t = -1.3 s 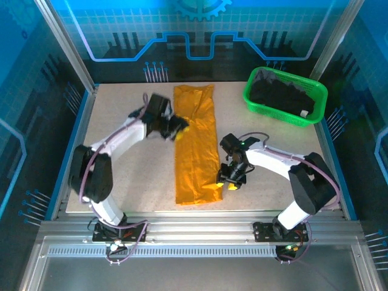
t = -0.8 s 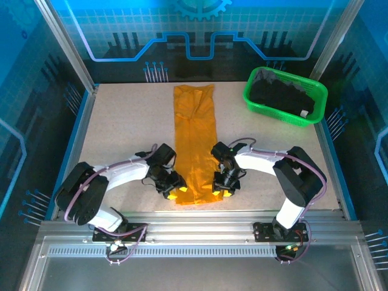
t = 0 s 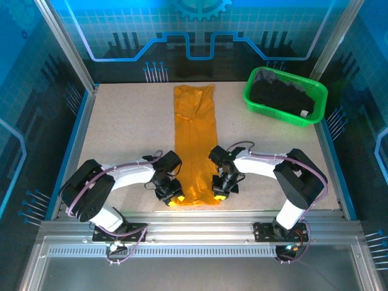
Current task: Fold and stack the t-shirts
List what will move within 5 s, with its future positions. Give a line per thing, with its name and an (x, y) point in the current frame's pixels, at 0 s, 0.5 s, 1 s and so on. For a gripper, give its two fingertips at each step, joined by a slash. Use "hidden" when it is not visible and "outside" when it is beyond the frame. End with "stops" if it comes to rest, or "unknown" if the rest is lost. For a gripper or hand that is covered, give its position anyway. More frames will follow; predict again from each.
orange t-shirt: (197, 145) (197, 137) (197, 129) (196, 124) (196, 124) (196, 124) (197, 126) (197, 140) (199, 150) (196, 139) (199, 138)
robot's left gripper: (177, 204)/(182, 201) (181, 195)/(181, 195) (180, 138)/(180, 138) (181, 123)/(183, 120) (172, 147)/(178, 139) (175, 163)/(179, 155) (179, 161)/(179, 161) (177, 184)/(177, 184) (174, 167)/(174, 166) (177, 119)/(177, 118) (174, 124)/(179, 116)
robot's right gripper: (218, 198)/(218, 198) (215, 194)/(216, 194) (212, 143)/(212, 143) (209, 125)/(212, 127) (220, 133)/(230, 138) (213, 152)/(221, 159) (215, 157)/(216, 157) (218, 180)/(218, 181) (217, 162)/(218, 162) (215, 123)/(216, 123) (219, 124)/(228, 130)

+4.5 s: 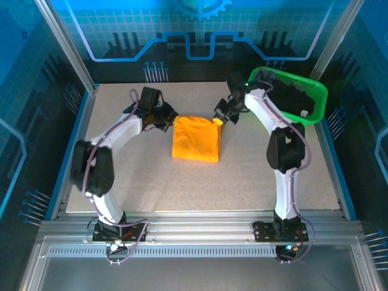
orange t-shirt: (196, 139) (199, 138) (199, 138) (199, 138) (194, 127) (141, 105) (123, 99) stops
robot's left gripper: (177, 118)/(177, 118) (174, 125)/(178, 117) (173, 161)/(179, 149) (204, 161)/(208, 147) (200, 143)/(200, 142) (141, 109)/(141, 108) (129, 113)/(131, 108) (136, 111)/(147, 95) (104, 152)/(124, 139) (115, 157)/(136, 152) (119, 144)/(139, 141)
robot's right gripper: (215, 122)/(216, 123) (219, 124)/(229, 131) (221, 145)/(231, 151) (224, 138)/(233, 145) (231, 138)/(240, 146) (232, 137)/(240, 145) (228, 132)/(237, 140) (229, 106)/(244, 117) (254, 119)/(274, 126) (264, 151)/(286, 153) (256, 138)/(276, 138)

